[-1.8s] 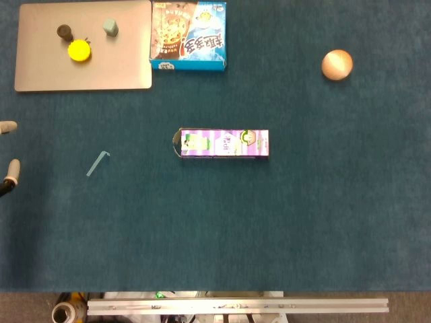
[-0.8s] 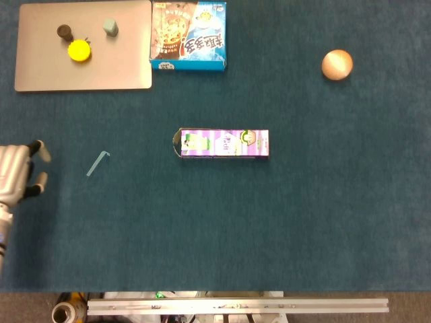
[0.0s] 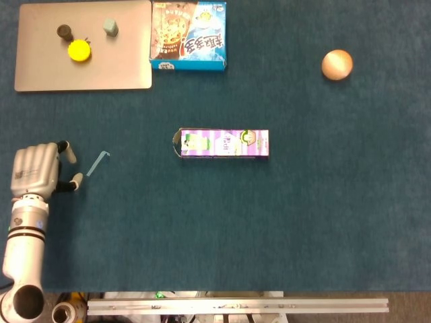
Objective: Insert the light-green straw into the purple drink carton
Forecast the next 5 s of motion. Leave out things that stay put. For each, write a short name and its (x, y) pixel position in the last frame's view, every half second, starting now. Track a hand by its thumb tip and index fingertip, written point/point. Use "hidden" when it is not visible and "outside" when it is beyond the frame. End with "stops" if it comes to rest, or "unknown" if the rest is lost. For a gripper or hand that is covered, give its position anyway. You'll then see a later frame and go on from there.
light-green straw: (98, 163) (98, 163) (98, 163) (98, 163) (98, 163) (98, 165) (100, 163) (123, 157) (153, 155) (170, 146) (180, 138)
left robot hand: (80, 175)/(74, 161) (94, 172)/(83, 164) (90, 175)/(83, 164) (97, 175)/(89, 166) (98, 174)/(91, 167) (95, 172)/(91, 169) (93, 167)/(92, 163) (116, 161)/(112, 157) (154, 152)/(147, 149) (174, 139)/(165, 139) (184, 128)/(175, 130)

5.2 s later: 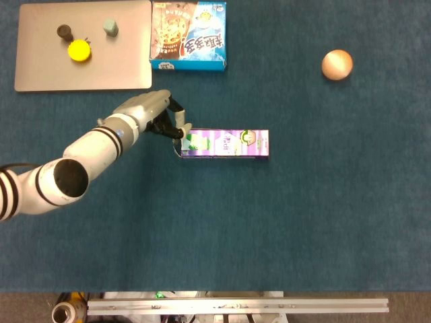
light-green straw: (185, 136) (198, 134) (202, 132) (202, 129) (200, 128) stops
left robot hand: (189, 125)/(181, 127) (204, 124)/(194, 126) (205, 125)/(198, 125) (202, 128)/(201, 118) (192, 135)/(193, 121) (184, 134)/(188, 110) (167, 125)/(170, 96) (117, 117)/(128, 82) (60, 129)/(70, 91) (34, 139)/(42, 101) (28, 143)/(35, 104)
right robot hand: outside outside outside outside outside outside outside outside (393, 128)/(360, 90) (339, 133)/(303, 103) (288, 137)/(251, 114)

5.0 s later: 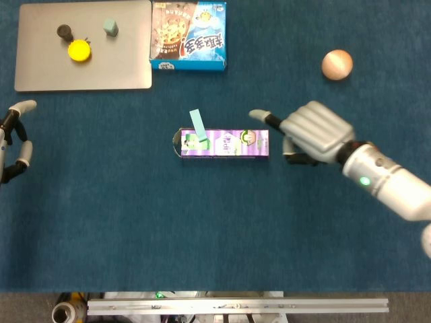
light-green straw: (199, 126) (199, 126) (199, 126) (198, 125) (198, 127) (199, 132) (202, 137) (204, 142) (205, 144) stops
purple drink carton: (222, 143) (222, 143) (222, 143) (222, 143) (222, 144) (224, 146) (226, 149) (228, 152) stops
left robot hand: (28, 143)/(35, 104) (30, 140)/(36, 102) (28, 139)/(34, 102) (25, 139)/(31, 102) (23, 140)/(28, 102) (22, 140)/(28, 103) (22, 141)/(27, 104) stops
right robot hand: (288, 137)/(251, 114) (250, 146)/(220, 129) (232, 143)/(211, 136) (222, 140)/(203, 133) (220, 143)/(202, 136) (222, 150)/(205, 143) (224, 155)/(207, 148) (225, 158)/(208, 152) (227, 160)/(209, 154) stops

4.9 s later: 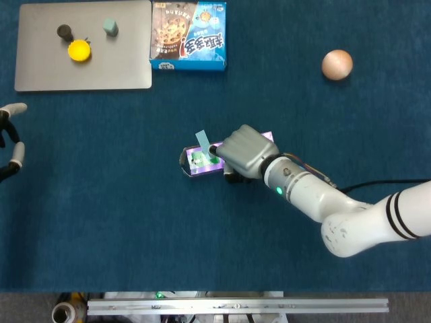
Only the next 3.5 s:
light-green straw: (205, 145) (204, 146) (204, 147) (202, 150) (200, 152) stops
purple drink carton: (229, 154) (228, 155) (227, 155) (225, 158) (223, 160) stops
left robot hand: (21, 143)/(26, 106) (19, 144)/(24, 107) (17, 143)/(22, 106) (14, 143)/(18, 106) (11, 143)/(15, 107) (10, 144)/(13, 107) (6, 142)/(8, 105) (1, 141)/(2, 103)
right robot hand: (229, 160)/(212, 154) (230, 160)/(212, 152) (227, 159)/(210, 152) (225, 160)/(207, 154) (223, 165)/(205, 159) (221, 168)/(203, 164) (236, 154)/(214, 145) (313, 125)/(294, 107)

